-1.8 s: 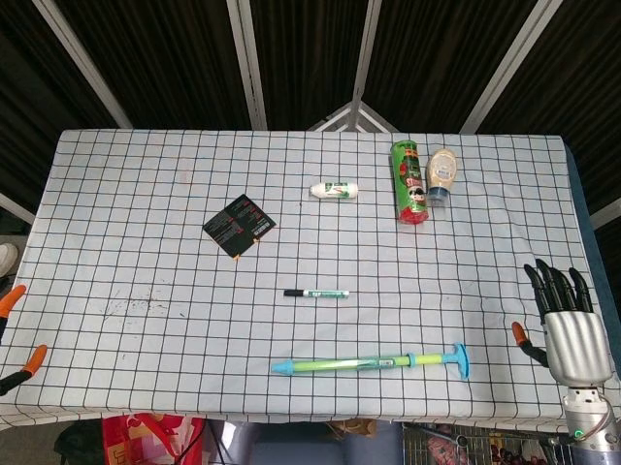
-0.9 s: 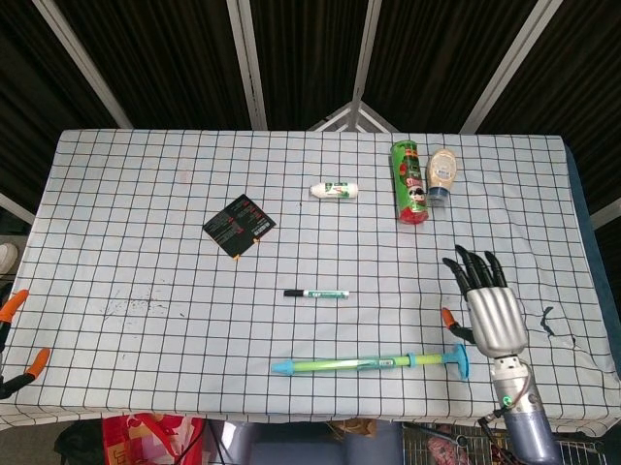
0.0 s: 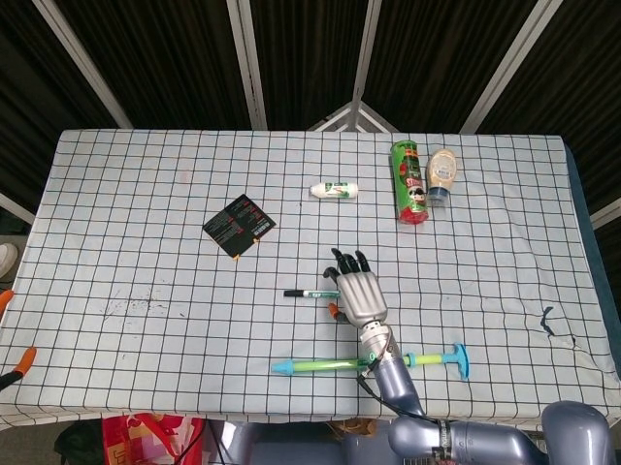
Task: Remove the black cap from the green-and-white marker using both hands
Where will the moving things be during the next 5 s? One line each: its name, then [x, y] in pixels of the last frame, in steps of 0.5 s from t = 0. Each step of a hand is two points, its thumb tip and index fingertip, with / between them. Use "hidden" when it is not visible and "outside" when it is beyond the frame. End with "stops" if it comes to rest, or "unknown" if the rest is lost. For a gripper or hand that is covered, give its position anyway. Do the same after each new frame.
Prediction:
green-and-white marker: [322, 294] [322, 294] [322, 294] [322, 294] [322, 296] [318, 295] [306, 301] [279, 304] [258, 308] [248, 316] [246, 321]
black marker cap: [293, 293] [293, 293] [293, 293] [293, 293] [293, 295] [288, 292] [273, 299] [241, 304] [216, 310] [204, 318] [201, 322]
left robot hand: [33, 349]/[12, 292] [35, 348]/[15, 292] [37, 347]/[20, 292] [39, 347]/[24, 292] [43, 346]/[28, 291] [47, 343]/[32, 289] [69, 333]/[56, 283] [121, 329]/[115, 285] [154, 327]/[152, 292] [170, 324]/[169, 297] [185, 326]/[185, 303]
right robot hand: [331, 305]/[325, 276] [329, 304]/[327, 283] [330, 302]/[329, 286] [332, 300]/[331, 288] [333, 302]/[333, 292] [330, 301]/[330, 291] [318, 307]/[319, 296] [292, 310]/[293, 299] [270, 314]/[271, 302] [259, 323]/[260, 310] [257, 326]/[257, 314]

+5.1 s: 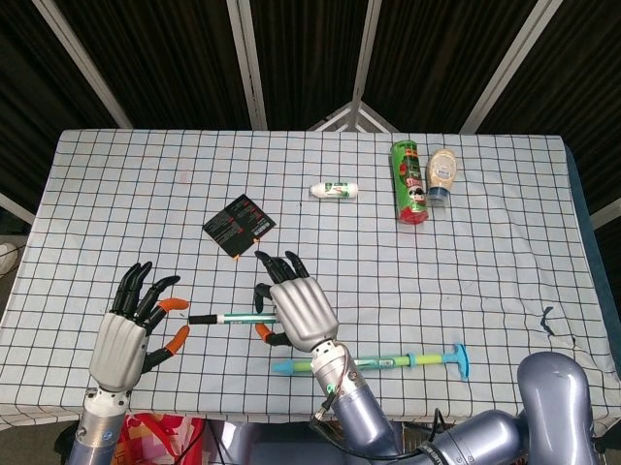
green-and-white marker: [247, 319] [250, 318] [251, 319] [252, 321] [252, 322] [252, 322] [252, 322] [252, 322] [254, 321] [271, 314] [296, 305]
black marker cap: [203, 320] [206, 321] [206, 321] [206, 323] [207, 324] [207, 324] [207, 324] [207, 324] [202, 322] [181, 319] [162, 307]
left robot hand: [186, 327]/[186, 305] [194, 326]/[195, 304] [199, 326]/[198, 312] [200, 328]/[201, 316] [202, 329]/[205, 314] [203, 329]/[208, 307] [209, 329]/[213, 314] [209, 329]/[211, 321] [205, 328]/[206, 320] [183, 326]/[183, 317] [165, 313]/[162, 304]
right robot hand: [258, 325]/[259, 312] [261, 324]/[262, 311] [261, 325]/[262, 313] [262, 327]/[263, 314] [262, 327]/[263, 315] [262, 327]/[263, 315] [262, 327]/[263, 315] [262, 327]/[263, 315] [266, 326]/[267, 314] [283, 320]/[284, 308] [310, 312]/[310, 300]

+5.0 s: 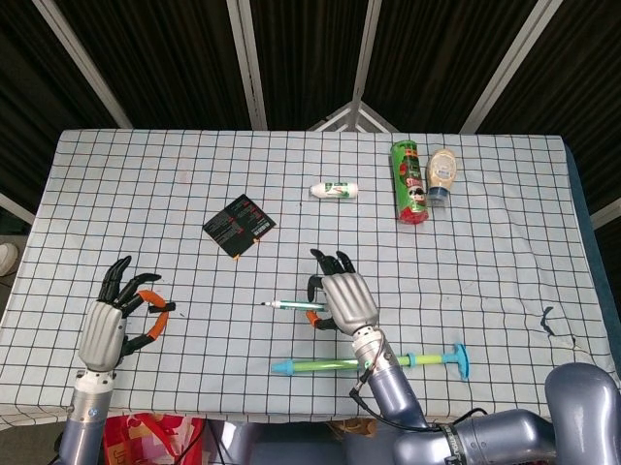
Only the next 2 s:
green-and-white marker: [296, 305] [305, 304] [309, 290] [295, 278] [293, 277]
black marker cap: [162, 307] [196, 294] [214, 294] [204, 303] [204, 303]
left robot hand: [165, 313]/[162, 304] [197, 299]/[196, 290] [202, 303]/[189, 247] [113, 303]/[94, 255] [58, 313]/[29, 262]
right robot hand: [310, 312]/[310, 300] [318, 310]/[318, 299] [328, 305]/[327, 249] [404, 280]/[410, 218] [489, 278]/[500, 216]

